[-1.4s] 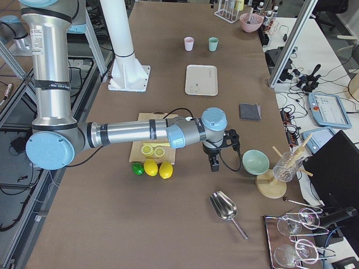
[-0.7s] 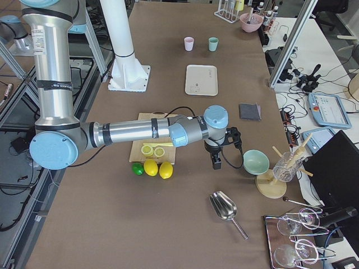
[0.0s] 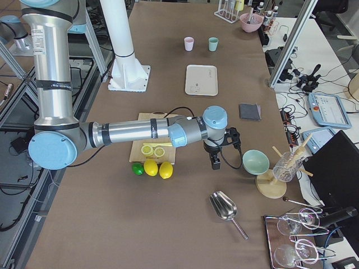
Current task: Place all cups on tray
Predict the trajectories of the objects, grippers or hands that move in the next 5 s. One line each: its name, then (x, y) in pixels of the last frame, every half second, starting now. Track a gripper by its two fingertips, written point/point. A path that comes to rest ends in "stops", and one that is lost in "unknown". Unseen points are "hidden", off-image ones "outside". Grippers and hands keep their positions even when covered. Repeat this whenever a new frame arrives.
pink cup: (189, 44) (189, 44) (189, 44) (189, 44) (190, 45) (191, 47) (192, 53) (192, 60) (192, 61) stops
cream cup: hidden hidden hidden (190, 126) (190, 126) (190, 126) (189, 126) (189, 123) (191, 109) (193, 96) (194, 84)
right gripper (near arm): (214, 170)/(218, 169) (209, 159)/(213, 159) (204, 149)/(208, 148) (200, 138)/(204, 137) (197, 136)/(201, 136) (194, 136)/(198, 135) (193, 134)/(196, 134) (192, 129)/(195, 129) (193, 115)/(196, 115) (195, 101)/(198, 101) (197, 88)/(200, 88)
left gripper (far arm): outside outside outside (190, 39)/(191, 39) (190, 41)/(192, 41) (191, 43)/(193, 43) (191, 49)/(193, 49) (192, 55)/(194, 54) (195, 51)/(196, 50) (197, 47)/(199, 47) (200, 43)/(202, 43)

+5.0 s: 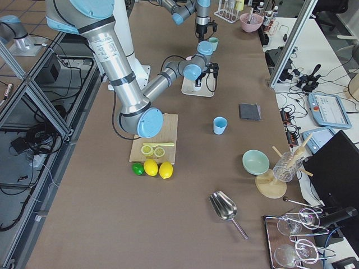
green cup: (213, 44) (213, 44) (213, 44) (213, 44) (214, 44) (215, 45) (214, 51) (214, 57) hidden hidden hidden
blue cup: (220, 126) (220, 126) (220, 126) (220, 126) (220, 126) (220, 126) (219, 126) (219, 126) (214, 112) (209, 97) (204, 84)
right gripper (near arm): (196, 88)/(199, 88) (202, 92)/(205, 92) (208, 96)/(211, 96) (215, 101)/(218, 101) (223, 112)/(227, 112) (229, 123)/(233, 122) (224, 130)/(228, 130) (218, 138)/(222, 137) (213, 122)/(217, 121) (208, 104)/(211, 104) (204, 89)/(207, 89)
left gripper (far arm): (200, 43)/(202, 43) (205, 42)/(207, 41) (210, 40)/(212, 40) (214, 39)/(216, 38) (215, 40)/(216, 39) (215, 41)/(216, 41) (214, 47)/(216, 47) (213, 53)/(215, 53) (215, 51)/(217, 50) (217, 48)/(219, 48) (218, 45)/(221, 45)

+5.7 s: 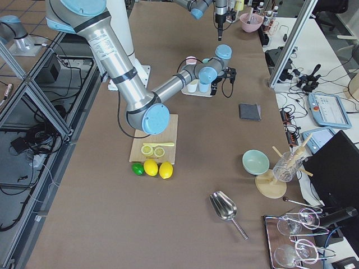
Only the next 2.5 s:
right gripper (near arm): (211, 95)/(215, 95) (221, 130)/(225, 130) (226, 159)/(232, 159) (222, 174)/(228, 174) (221, 176)/(227, 177) (220, 177)/(226, 177)
left gripper (far arm): (219, 41)/(221, 40) (215, 25)/(217, 25) (211, 13)/(213, 13) (205, 9)/(207, 9) outside outside

